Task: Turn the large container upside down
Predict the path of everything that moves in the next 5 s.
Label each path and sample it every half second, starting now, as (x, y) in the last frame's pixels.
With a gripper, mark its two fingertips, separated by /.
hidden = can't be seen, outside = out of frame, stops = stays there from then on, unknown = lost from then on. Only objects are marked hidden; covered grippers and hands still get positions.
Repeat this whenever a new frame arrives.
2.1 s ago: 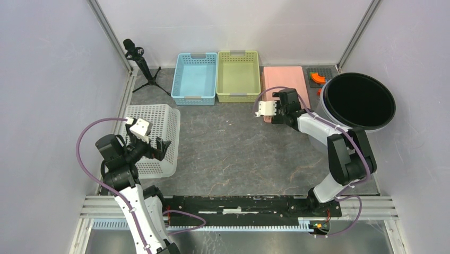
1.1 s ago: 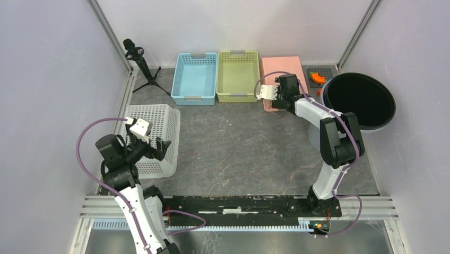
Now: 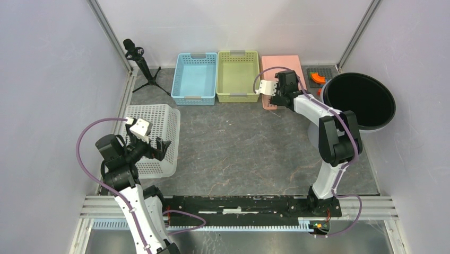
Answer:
green perforated basket: (238, 76) (238, 76) (238, 76) (238, 76) (238, 76) (238, 77) (237, 77) (244, 79) (247, 80) (246, 88) (243, 99)
robot's right gripper: (291, 97)/(294, 80) (285, 91)/(290, 72) (246, 104)/(247, 84) (240, 102)/(241, 84) (239, 105)/(239, 89) (242, 100)/(242, 90) (243, 98)/(243, 97) (250, 99)/(251, 97) (253, 99)/(253, 97) (251, 108)/(251, 106) (250, 118)/(250, 116)

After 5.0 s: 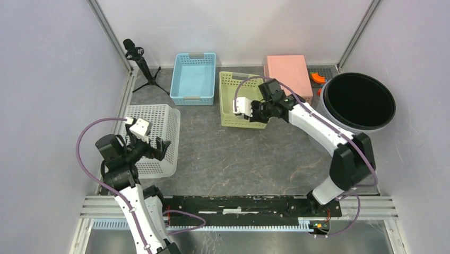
green perforated basket: (243, 100) (236, 123) (229, 146) (231, 144) (233, 143) (233, 148) (233, 155) (233, 151) (239, 142) (243, 140) (243, 140)
robot's left gripper: (150, 131)/(169, 141) (154, 133)/(172, 143) (158, 121)/(174, 138) (185, 111)/(196, 128) (206, 117)/(209, 140) (214, 126)/(211, 149) (218, 134)/(214, 151) (218, 139)/(216, 146) (219, 138)/(213, 157) (215, 142)/(210, 162) (194, 144)/(198, 166)
robot's right gripper: (251, 119)/(251, 117) (252, 140)/(252, 138) (254, 167)/(253, 164) (255, 168)/(254, 166) (255, 170)/(254, 168) (255, 177)/(254, 175) (255, 178)/(254, 176) (253, 172)/(252, 170) (254, 169)/(253, 166) (260, 164)/(258, 152) (257, 170)/(254, 155)

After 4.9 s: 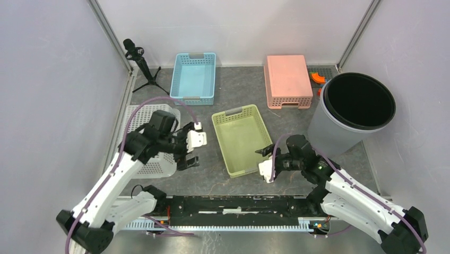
green perforated basket: (243, 140) (243, 138) (243, 137) (243, 136) (243, 136) (241, 135) (238, 132) (227, 136) (222, 138) (223, 140) (225, 142)
robot's left gripper: (197, 142)/(199, 164) (178, 144)/(190, 163) stops
robot's right gripper: (258, 168)/(255, 152) (256, 173)/(253, 160) (256, 163)/(255, 153) (256, 162)/(254, 156) (253, 163)/(251, 158) (252, 158)/(252, 158) (250, 151)/(250, 150) (245, 146)/(245, 146) (246, 144)/(246, 143) (253, 135)/(253, 135) (256, 135)/(256, 135)

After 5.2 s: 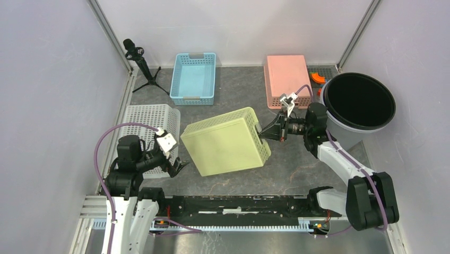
green perforated basket: (226, 142) (228, 146) (230, 148) (229, 149) (230, 151) (231, 152) (233, 153) stops
robot's left gripper: (177, 143)/(189, 161) (177, 143)/(189, 161) (177, 143)/(189, 161) (177, 143)/(189, 161) (175, 133)/(191, 144) (174, 121)/(190, 129) (167, 115)/(185, 118) (161, 116)/(179, 117) (157, 113)/(176, 112) stops
robot's right gripper: (258, 134)/(258, 134) (261, 136)/(261, 136) (261, 139)/(261, 138) (260, 139)/(260, 139) (260, 142)/(260, 142) (261, 144)/(261, 144) (264, 145)/(264, 144) stops

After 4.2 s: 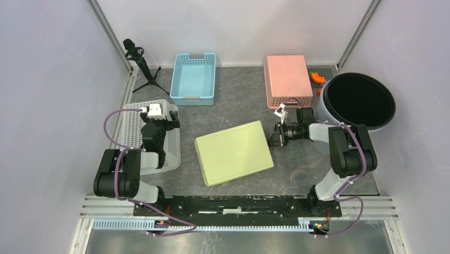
robot's right gripper: (264, 145)/(264, 145) (265, 145)/(265, 145) (265, 145)/(265, 145) (265, 144)/(266, 144) (266, 144)/(267, 144) (266, 145)/(267, 144) (267, 145)/(269, 144) (267, 144)/(270, 142) (269, 129)/(275, 124) (262, 126)/(264, 117) (261, 161)/(258, 149)

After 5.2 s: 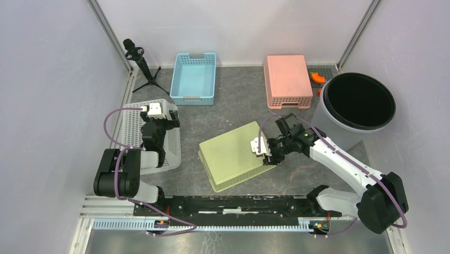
green perforated basket: (238, 156) (240, 147) (241, 143) (241, 142) (241, 142) (241, 142) (243, 142) (243, 146) (243, 150) stops
robot's left gripper: (157, 111)/(176, 110) (157, 111)/(176, 110) (157, 111)/(176, 110) (157, 111)/(176, 110) (157, 111)/(176, 110) (157, 111)/(176, 110) (160, 111)/(178, 111) (159, 108)/(178, 115) (156, 130)/(175, 136) (149, 137)/(168, 145) (147, 144)/(165, 153)
robot's right gripper: (263, 164)/(260, 153) (267, 153)/(266, 141) (270, 147)/(270, 135) (252, 137)/(255, 123) (233, 155)/(233, 141) (215, 150)/(218, 135) (210, 155)/(212, 142) (214, 168)/(212, 156) (230, 178)/(225, 166) (232, 179)/(227, 167) (233, 180)/(228, 168)

